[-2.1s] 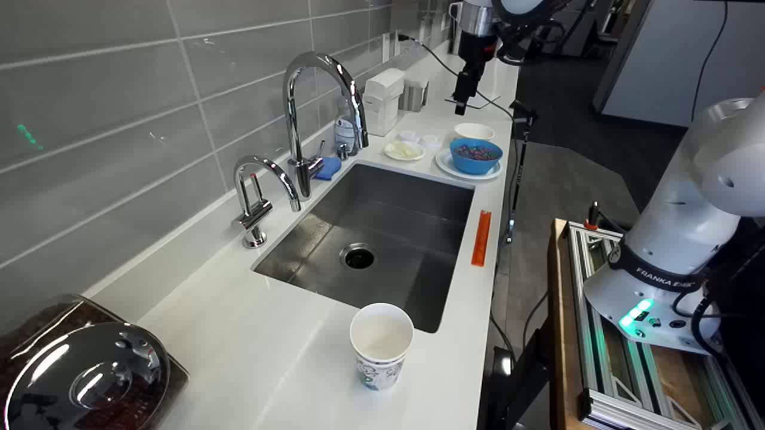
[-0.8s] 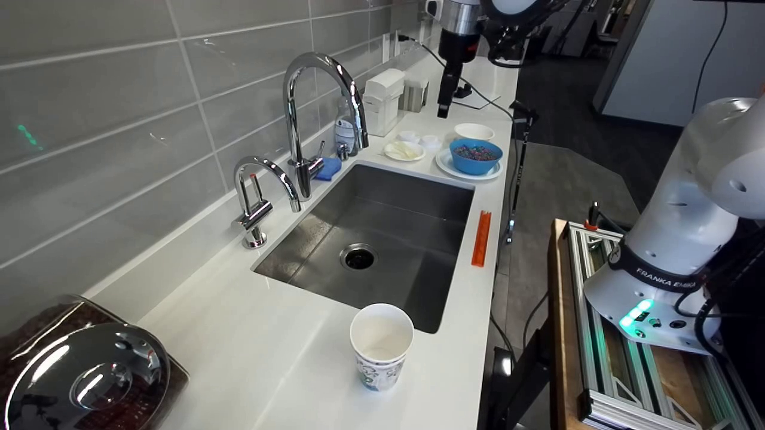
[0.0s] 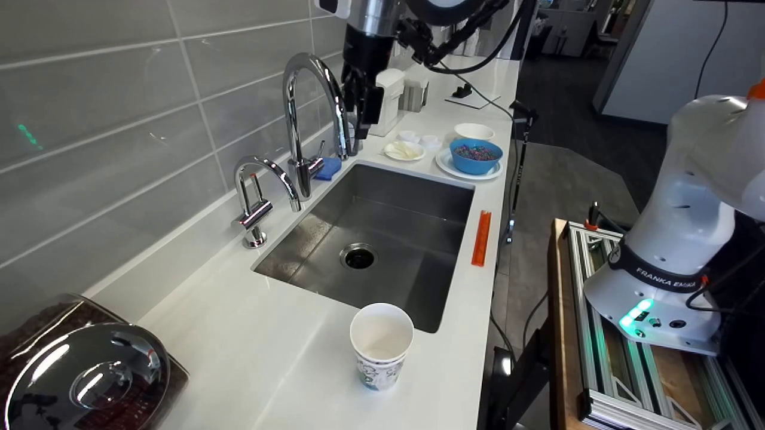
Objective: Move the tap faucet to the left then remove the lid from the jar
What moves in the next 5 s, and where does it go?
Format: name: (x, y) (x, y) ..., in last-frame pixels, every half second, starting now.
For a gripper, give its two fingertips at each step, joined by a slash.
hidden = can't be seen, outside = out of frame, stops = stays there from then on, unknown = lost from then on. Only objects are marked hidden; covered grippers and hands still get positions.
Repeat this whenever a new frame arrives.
gripper: (348, 111)/(361, 137) (313, 127)/(337, 153) (327, 119)/(359, 139) (326, 111)/(363, 129) (325, 111)/(362, 129) (295, 145)/(338, 171) (253, 203)/(294, 241) (217, 249)/(261, 292) (212, 254)/(256, 298) (200, 280)/(245, 332) (168, 318)/(206, 383)

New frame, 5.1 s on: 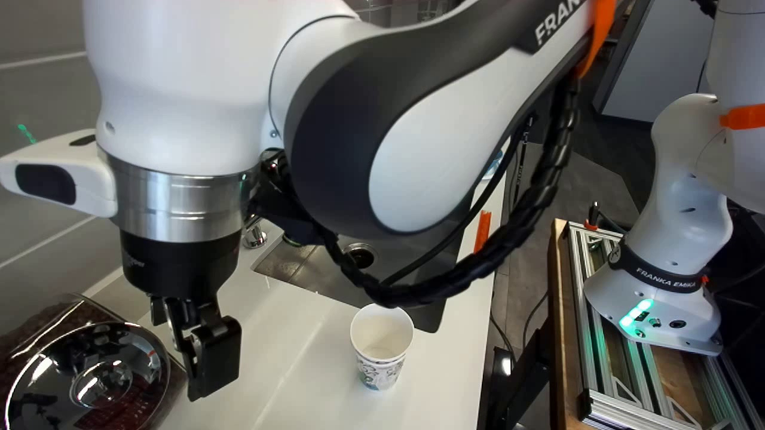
gripper: (163, 321)/(199, 387) (128, 340)/(152, 419) (125, 344)/(148, 424) (110, 349)/outside (111, 349)/outside (98, 360)/outside (97, 352)/outside (99, 343)/(98, 429) (92, 346)/(89, 410) (85, 357)/(81, 415) (93, 332)/(87, 422)

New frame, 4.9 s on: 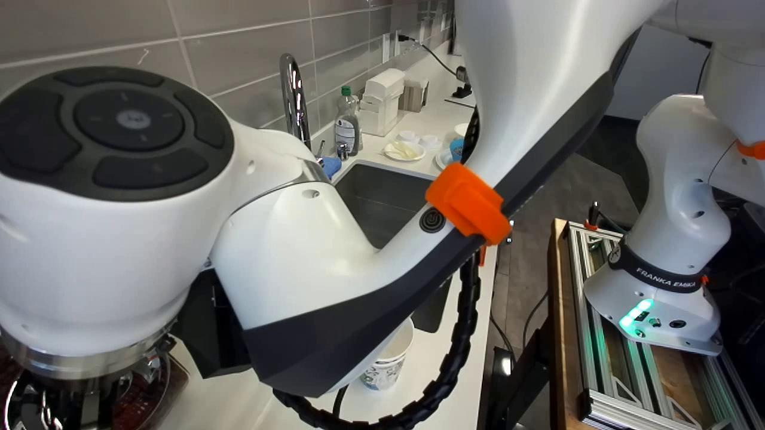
round chrome jar lid: (87, 383) (87, 383) (87, 383) (87, 383) (87, 383) (88, 384) (88, 384) (94, 381) (102, 375) (112, 369) (145, 344)
gripper: (92, 335)/(86, 424) (93, 335)/(86, 412) (96, 329)/(85, 420) (105, 330)/(91, 421) (112, 340)/(98, 421) (105, 361)/(97, 406) (106, 361)/(98, 405) (108, 359)/(99, 404) (111, 349)/(103, 394) (129, 334)/(121, 377) (159, 315)/(152, 356)

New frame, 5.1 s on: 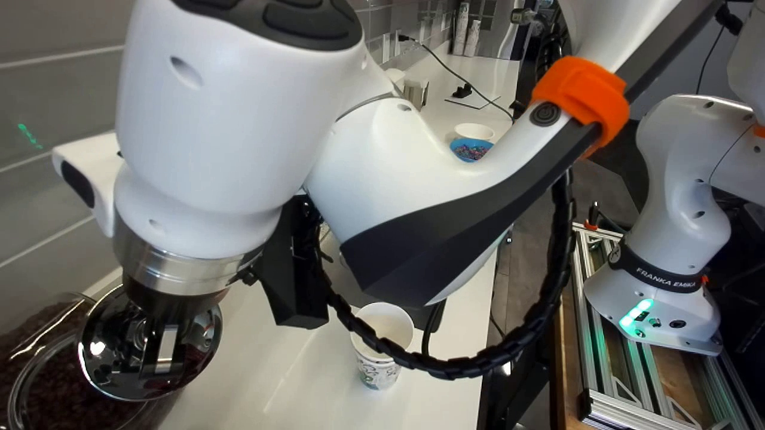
round chrome jar lid: (149, 340) (191, 316) (228, 312) (249, 321) (264, 332) (268, 343) (273, 354) (274, 362) (272, 369) (270, 375) (273, 380)
gripper: (164, 311)/(157, 351) (204, 292)/(199, 327) (239, 290)/(235, 321) (255, 302)/(255, 329) (276, 306)/(279, 331) (278, 315)/(283, 339) (275, 333)/(280, 357) (274, 341)/(279, 365) (274, 351)/(278, 375) (271, 355)/(276, 379) (268, 347)/(274, 385)

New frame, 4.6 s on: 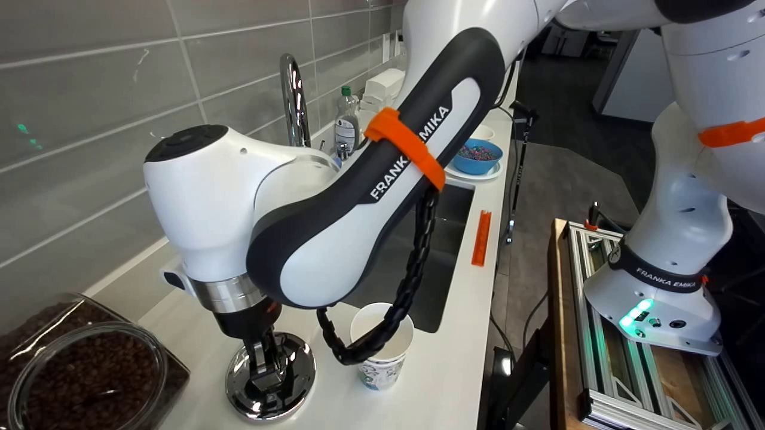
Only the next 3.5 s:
gripper: (271, 355)/(275, 379) (268, 347)/(274, 385) (260, 335)/(267, 384) (252, 309)/(259, 361) (270, 272)/(276, 326) (302, 234)/(303, 292) (347, 209)/(342, 267) (395, 190)/(382, 242)

